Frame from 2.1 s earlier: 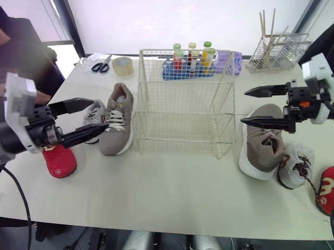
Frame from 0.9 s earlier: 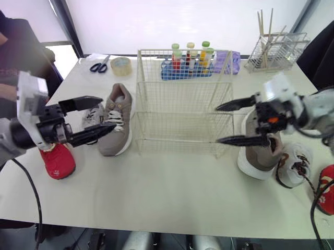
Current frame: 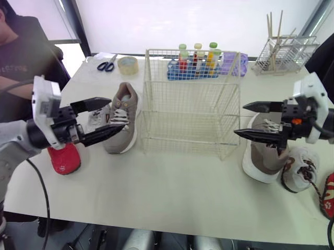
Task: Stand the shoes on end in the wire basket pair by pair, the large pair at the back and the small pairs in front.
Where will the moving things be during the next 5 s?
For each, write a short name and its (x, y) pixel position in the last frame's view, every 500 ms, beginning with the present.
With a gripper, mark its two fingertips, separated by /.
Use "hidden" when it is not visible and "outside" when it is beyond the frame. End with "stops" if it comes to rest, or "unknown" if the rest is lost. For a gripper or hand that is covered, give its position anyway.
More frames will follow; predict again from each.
large grey sneaker: (267, 145) (267, 145) (269, 146) (267, 145) (264, 144) (260, 143) (258, 133) (280, 26) (192, 33) (171, 43) (168, 48)
large grey sneaker: (122, 119) (122, 119) (124, 118) (122, 119) (120, 119) (118, 120) (118, 120) (116, 121) (113, 122) stops
small white shoe with brown laces: (301, 170) (301, 170) (302, 172) (301, 170) (298, 168) (294, 166) (294, 166) (294, 166) (291, 165) stops
small white shoe with white laces: (98, 120) (98, 120) (100, 119) (99, 120) (97, 120) (94, 121) (94, 121) (92, 122) (89, 123) stops
white wire basket: (192, 104) (192, 104) (194, 104) (192, 104) (190, 104) (187, 104) (187, 104) (185, 103) (182, 103) stops
left gripper: (112, 101)/(126, 125) (135, 93)/(146, 115) (144, 96)/(153, 119) (151, 97)/(160, 120) (152, 98)/(160, 122) (150, 100)/(157, 125) (148, 103)/(154, 130) (140, 86)/(147, 110) (111, 66)/(119, 85) (92, 73)/(102, 91) (100, 75)/(109, 85)
right gripper: (242, 107)/(233, 131) (243, 120)/(236, 150) (269, 113)/(243, 131) (276, 136)/(251, 152) (275, 143)/(254, 157) (268, 141)/(254, 152) (267, 131)/(262, 140) (300, 32)/(295, 37) (241, 34)/(236, 46) (221, 40)/(222, 52) (225, 35)/(222, 59)

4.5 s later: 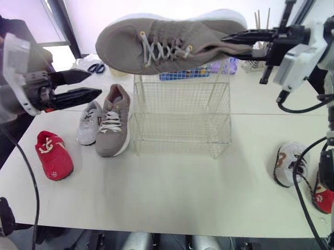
large grey sneaker: (171, 43) (168, 48) (165, 53) (163, 46) (160, 27) (153, 24) (156, 28) (165, 29) (190, 26) (201, 32) (200, 45)
left gripper: (92, 73)/(102, 91) (100, 75)/(109, 85) (109, 76)/(116, 78) (118, 72)/(123, 67) (122, 62)/(125, 55) (120, 62)/(123, 56) (123, 68)/(126, 63) (122, 81)/(130, 77) (117, 94)/(130, 99) (114, 97)/(129, 106) (113, 94)/(128, 102)
right gripper: (221, 40)/(222, 52) (225, 35)/(222, 59) (230, 30)/(222, 67) (227, 38)/(218, 62) (212, 38)/(207, 30) (199, 14)/(194, 4) (189, 11)/(184, 3) (193, 12)/(188, 10) (207, 12)/(204, 16) (214, 16)/(210, 29) (215, 26)/(209, 48)

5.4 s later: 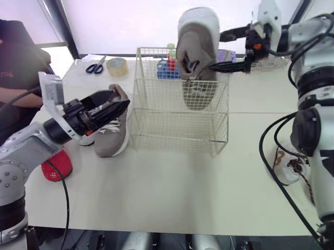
large grey sneaker: (198, 57) (198, 61) (204, 68) (203, 67) (202, 66) (203, 66) (206, 66) (208, 67) (208, 67) (206, 69) (205, 71)
large grey sneaker: (111, 122) (111, 122) (114, 121) (113, 121) (110, 121) (98, 86) (103, 21) (140, 10) (156, 22) (158, 37) (161, 52)
left gripper: (115, 91)/(130, 101) (109, 91)/(126, 102) (58, 74)/(80, 79) (92, 90)/(102, 92) (108, 99)/(112, 97) (92, 60)/(95, 57) (64, 1)/(68, 0) outside (135, 2)/(139, 4) (139, 18)/(144, 21) (144, 34)/(149, 38)
right gripper: (215, 39)/(208, 67) (233, 24)/(226, 58) (214, 6)/(219, 52) (189, 41)/(195, 88) (180, 55)/(186, 103) (181, 54)/(186, 101) (180, 51)/(183, 99) (180, 51)/(182, 98) (186, 52)/(184, 98) stops

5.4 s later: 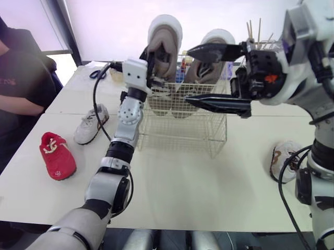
large grey sneaker: (204, 73) (204, 73) (206, 73) (210, 74) (215, 74) (214, 74) stops
large grey sneaker: (163, 64) (164, 66) (167, 66) (170, 66) (174, 66) (174, 66) (174, 66) (174, 66) (173, 66) stops
small white shoe with brown laces: (288, 162) (289, 163) (291, 164) (293, 167) (296, 170) (296, 170) (299, 169) (298, 167) (296, 149) (294, 131) (298, 58)
white wire basket: (182, 105) (182, 105) (184, 105) (187, 105) stops
left gripper: (148, 47)/(153, 52) (131, 59)/(152, 66) (118, 72)/(142, 84) (127, 85)/(145, 101) (149, 96)/(161, 116) (156, 94)/(168, 115) (156, 94)/(169, 115) (156, 93)/(170, 115) (153, 90)/(168, 111) (151, 87)/(166, 108) (144, 74)/(159, 91)
right gripper: (186, 53)/(184, 99) (184, 52)/(183, 98) (210, 42)/(198, 80) (255, 78)/(233, 97) (303, 149)/(277, 146) (309, 176)/(278, 181) (300, 169)/(269, 172) (303, 168)/(276, 176) (301, 150)/(282, 156) (299, 132)/(288, 136) (308, 69)/(302, 73)

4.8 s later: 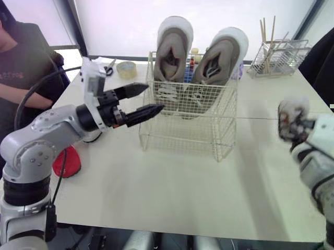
large grey sneaker: (213, 72) (210, 70) (207, 69) stops
large grey sneaker: (172, 65) (168, 62) (165, 62) stops
small white shoe with brown laces: (293, 120) (275, 18) (197, 42) (169, 66) (163, 69) (167, 47) (180, 37) (194, 41) (208, 46) (211, 91) (206, 104)
small white shoe with white laces: (97, 122) (93, 123) (90, 123) stops
white wire basket: (189, 105) (186, 104) (183, 103) stops
left gripper: (149, 85)/(165, 106) (138, 66)/(151, 81) (134, 56)/(141, 71) (136, 61)/(143, 72) (133, 65)/(141, 69) (135, 56)/(141, 54) (135, 60)/(142, 59) (131, 75)/(141, 80) (127, 90)/(140, 101) (125, 92)/(138, 104) (116, 92)/(131, 105)
right gripper: (299, 121)/(292, 124) (289, 23)/(284, 30) (229, 42)/(227, 53) (205, 60)/(204, 73) (214, 46)/(205, 79) (214, 51)/(204, 66) (208, 57)/(202, 54) (209, 47)/(204, 49) (211, 36)/(206, 43) (219, 76)/(217, 92) (223, 77)/(220, 105)

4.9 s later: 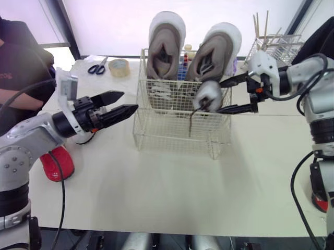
large grey sneaker: (165, 62) (162, 62) (166, 61) (162, 60) (162, 60) (163, 60) (165, 60) (169, 61) stops
small white shoe with white laces: (89, 123) (88, 124) (90, 123) (87, 123) (87, 123) (88, 76) (89, 17) (114, 36) (137, 54) (159, 68) (166, 69)
left gripper: (125, 93)/(139, 106) (82, 88)/(103, 98) (62, 91)/(79, 94) (86, 108)/(93, 109) (89, 111)/(94, 113) (82, 62)/(86, 64) (72, 1)/(76, 3) (98, 16)/(103, 17) (123, 34)/(129, 33) (147, 56)/(153, 55) (152, 58)/(158, 63)
right gripper: (219, 84)/(216, 111) (224, 57)/(224, 93) (184, 62)/(195, 108) (184, 64)/(192, 109) (190, 64)/(194, 107) (190, 59)/(193, 100) (189, 54)/(190, 92) (190, 51)/(192, 88) (192, 49)/(194, 86) (197, 47)/(198, 85) (198, 49)/(200, 85)

